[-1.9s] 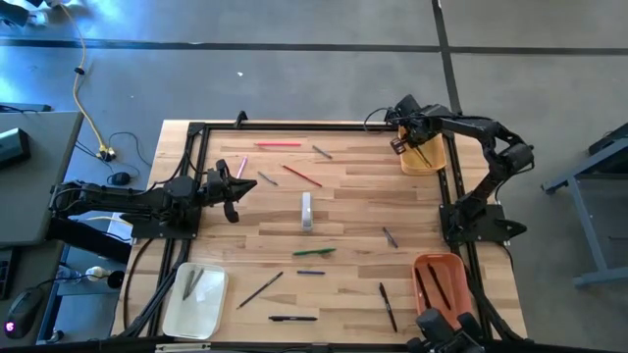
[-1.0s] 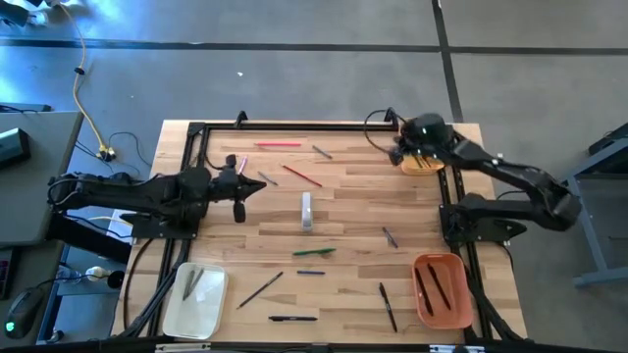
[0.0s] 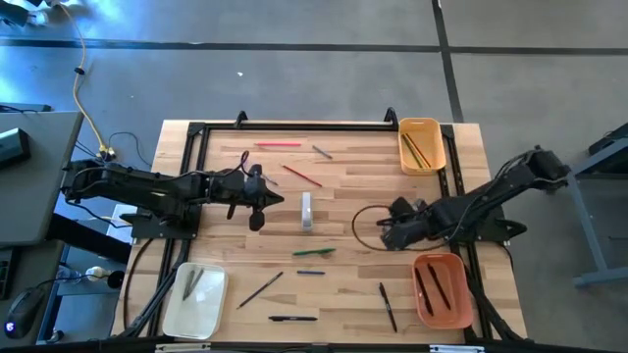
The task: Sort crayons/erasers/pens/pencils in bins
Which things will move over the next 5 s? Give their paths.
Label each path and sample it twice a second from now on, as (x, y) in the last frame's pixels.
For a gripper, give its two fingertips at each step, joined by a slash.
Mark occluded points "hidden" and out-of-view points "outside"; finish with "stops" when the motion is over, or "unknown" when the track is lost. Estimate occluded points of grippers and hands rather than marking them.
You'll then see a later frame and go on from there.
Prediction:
dark gray crayon: hidden hidden hidden (320, 213) (310, 206) (308, 204) (308, 205) (307, 207) (286, 215) hidden hidden
robot's left gripper: (284, 200)/(284, 200) (285, 205)/(285, 205) (285, 205)/(285, 205) (287, 198)/(287, 201) (292, 196)/(291, 203) (311, 197)/(310, 205) (313, 199)/(313, 200) (311, 199)/(311, 199) (294, 205)/(294, 205) (258, 242)/(258, 242) (214, 282)/(214, 282)
robot's right gripper: (389, 224)/(390, 223) (388, 242)/(394, 237) (384, 240)/(384, 239) (329, 222)/(329, 222) (309, 209)/(309, 208) (308, 209)/(308, 208) (308, 210)/(308, 208) (308, 213)/(309, 203) (319, 213)/(322, 201) (334, 201)/(334, 199) (338, 201)/(338, 201)

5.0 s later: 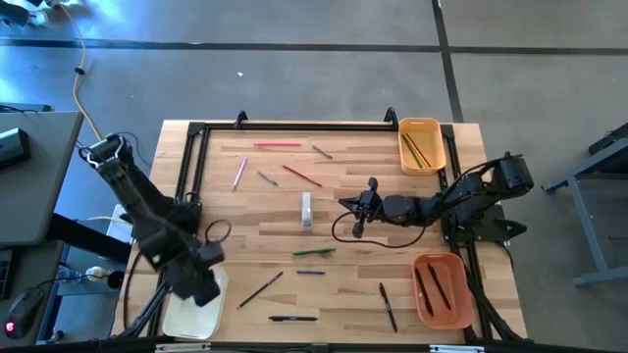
dark gray crayon: hidden hidden (206, 300) (195, 289) (188, 281) stops
robot's left gripper: (214, 282)/(214, 282) (203, 284)/(203, 285) (201, 279)/(204, 283) (216, 267)/(216, 267) (253, 245)/(253, 245) (278, 221)/(278, 221) (286, 210)/(286, 210) (280, 204)/(280, 204) (280, 201)/(280, 201) (281, 197)/(281, 197) (280, 188)/(280, 188)
robot's right gripper: (338, 201)/(338, 201) (338, 201)/(338, 201) (338, 202)/(338, 202) (338, 202)/(338, 202) (336, 200)/(336, 200) (328, 199)/(328, 199) (314, 190)/(316, 187) (316, 189)/(320, 183) (319, 188)/(322, 184) (320, 187)/(321, 186) (328, 182)/(328, 182)

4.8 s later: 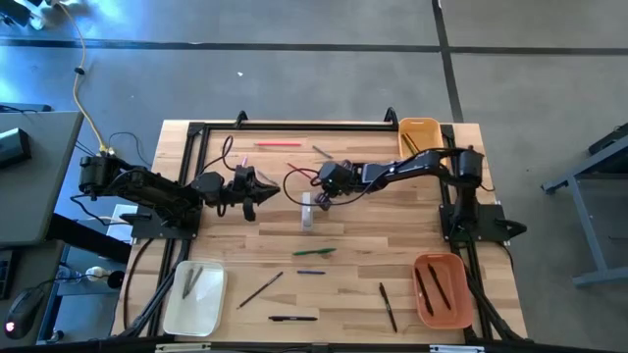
red pencil: (306, 176) hidden hidden hidden hidden hidden (423, 150) stops
robot's left gripper: (280, 190)/(280, 190) (280, 188)/(280, 188) (280, 189)/(280, 189) (280, 191)/(280, 191) (280, 191)/(280, 191) (281, 192)/(281, 192) (281, 194)/(281, 194) (279, 195)/(279, 195) (274, 196)/(274, 196) (247, 200)/(247, 200) (240, 189)/(241, 189)
robot's right gripper: (323, 186)/(323, 186) (356, 175)/(356, 175) (424, 164)/(424, 164) (429, 163)/(429, 163) (426, 159)/(428, 158) (423, 156)/(427, 154) (382, 154)/(382, 154) (364, 182)/(364, 182) (351, 199)/(351, 199) stops

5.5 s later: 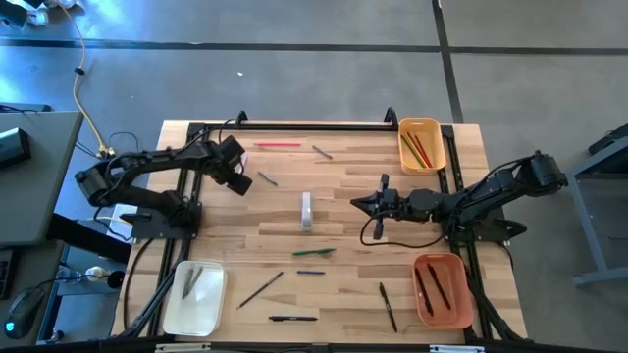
light pink pen: (239, 174) (242, 172) (244, 169) (257, 168) (278, 166) (282, 177) (281, 183) stops
robot's left gripper: (232, 181)/(238, 185) (235, 185)/(238, 187) (238, 182)/(239, 183) (247, 173)/(247, 174) (275, 177)/(275, 177) (282, 188)/(282, 189) (282, 193)/(282, 194) (282, 199)/(282, 200) stops
robot's right gripper: (350, 202)/(350, 202) (350, 202)/(350, 202) (350, 203)/(350, 203) (350, 203)/(350, 203) (348, 202)/(348, 202) (311, 204)/(311, 202) (289, 187)/(293, 175) (281, 188)/(286, 175) stops

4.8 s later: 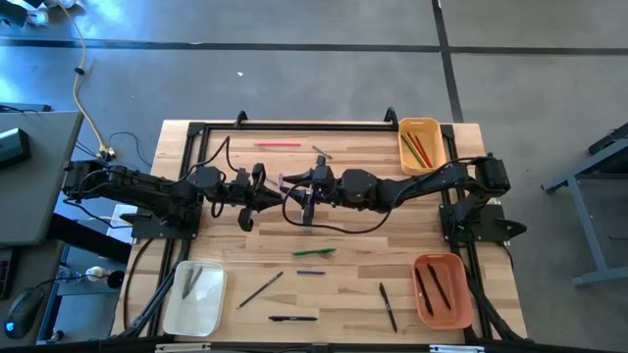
light pink pen: (281, 187) (281, 187) (302, 197) (337, 216) (373, 235) hidden (440, 297) (438, 291) stops
robot's left gripper: (285, 200)/(284, 201) (286, 200)/(286, 201) (286, 191)/(285, 198) (285, 194)/(285, 197) (285, 195)/(285, 195) (276, 187)/(276, 187) (275, 185)/(275, 186) (275, 188)/(275, 188) (275, 192)/(275, 192) (275, 199)/(275, 199) (276, 200)/(276, 200)
robot's right gripper: (281, 186)/(284, 178) (282, 183)/(282, 182) (291, 178)/(291, 177) (312, 183)/(312, 183) (365, 230)/(366, 230) (432, 275)/(433, 275) (437, 277)/(440, 276) (422, 264)/(426, 260) (354, 247)/(354, 247) (334, 239)/(334, 239) (318, 269)/(318, 268)

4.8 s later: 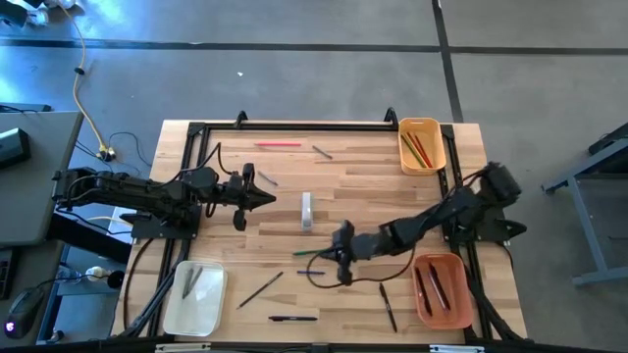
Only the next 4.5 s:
robot's right gripper: (321, 257)/(321, 257) (318, 276)/(319, 268) (322, 274)/(323, 266) (321, 274)/(322, 265) (322, 245)/(325, 235) (331, 192)/(337, 183) (330, 160)/(337, 153) (328, 157)/(332, 151) (328, 158)/(332, 153) (331, 157)/(332, 157)

